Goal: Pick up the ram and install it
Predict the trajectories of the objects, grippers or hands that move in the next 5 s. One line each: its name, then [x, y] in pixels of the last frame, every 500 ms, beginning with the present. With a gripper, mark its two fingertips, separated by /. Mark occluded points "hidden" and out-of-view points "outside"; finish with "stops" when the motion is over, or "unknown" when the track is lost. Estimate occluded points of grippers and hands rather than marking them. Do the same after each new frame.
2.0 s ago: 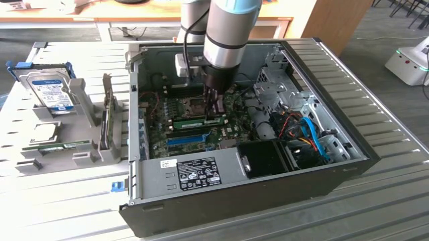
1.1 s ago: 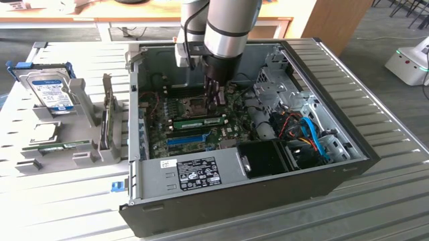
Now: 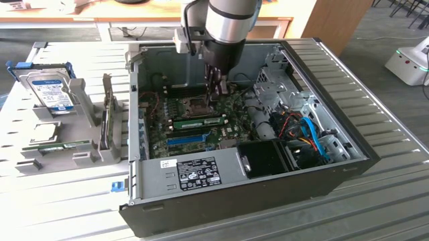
robot gripper: [208, 106]/[208, 104] [208, 103]/[208, 101] [208, 101]/[208, 99] [208, 100]/[208, 98] [208, 98]/[208, 96] [209, 96]/[209, 94] [209, 94]/[209, 92] stops

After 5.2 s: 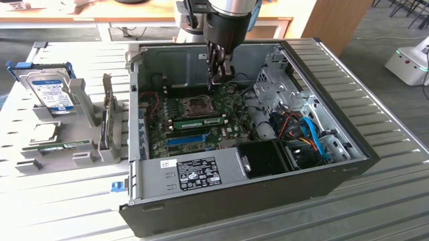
robot gripper: [210, 91]/[210, 89] [210, 91]/[210, 89] [211, 91]/[211, 89] [212, 90]/[212, 88] [215, 90]/[215, 88] [218, 90]/[218, 88] [222, 89]/[222, 87] [223, 89]/[223, 87] stops

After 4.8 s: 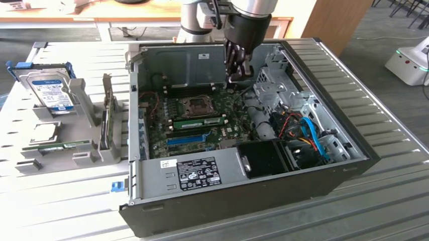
robot gripper: [226, 89]/[226, 87] [226, 90]/[226, 88] [226, 91]/[226, 89] [226, 92]/[226, 90] [226, 93]/[226, 91] [226, 95]/[226, 93] [225, 96]/[225, 94] [225, 97]/[225, 95] stops

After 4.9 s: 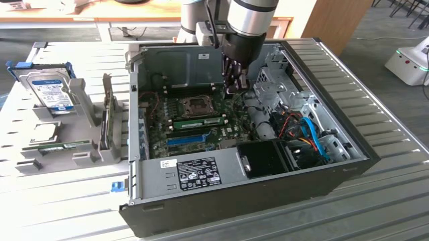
robot gripper: [224, 100]/[224, 98] [224, 101]/[224, 99] [224, 102]/[224, 100] [224, 103]/[224, 101] [223, 104]/[223, 102] [223, 105]/[223, 103] [223, 106]/[223, 104] [223, 107]/[223, 105] stops

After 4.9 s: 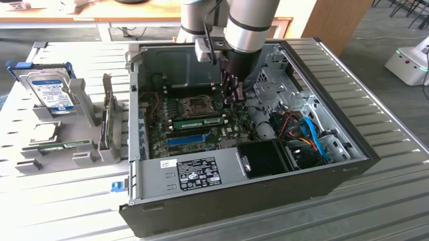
robot gripper: [223, 110]/[223, 108] [223, 111]/[223, 109] [222, 111]/[222, 109] [222, 112]/[222, 110] [222, 113]/[222, 111] [222, 114]/[222, 112] [221, 115]/[221, 113] stops

